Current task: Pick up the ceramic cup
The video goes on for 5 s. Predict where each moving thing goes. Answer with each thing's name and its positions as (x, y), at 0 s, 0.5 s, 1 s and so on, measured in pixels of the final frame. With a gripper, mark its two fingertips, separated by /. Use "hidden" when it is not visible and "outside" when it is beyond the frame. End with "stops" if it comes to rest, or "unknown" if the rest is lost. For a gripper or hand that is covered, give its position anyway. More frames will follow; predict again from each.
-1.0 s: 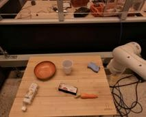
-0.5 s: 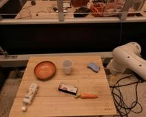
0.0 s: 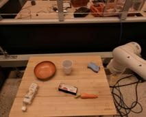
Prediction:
robot's right gripper: (112, 85)/(107, 69) (112, 85)/(107, 69) (106, 80)/(101, 64) (103, 78)/(97, 62) (97, 74)/(90, 60) (91, 72)/(83, 58) (86, 70)/(77, 58) (84, 70)/(74, 58) (82, 70)/(72, 58) (80, 70)/(70, 59) (79, 71)/(68, 61)

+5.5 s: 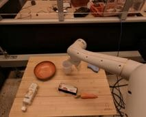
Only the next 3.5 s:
robot's right gripper: (79, 71)/(67, 62) (78, 71)/(67, 63) (78, 72)/(66, 64) (77, 72)/(66, 64) (76, 72)/(67, 66) (75, 72)/(68, 67) (73, 69)/(71, 68) (73, 67)/(72, 67)

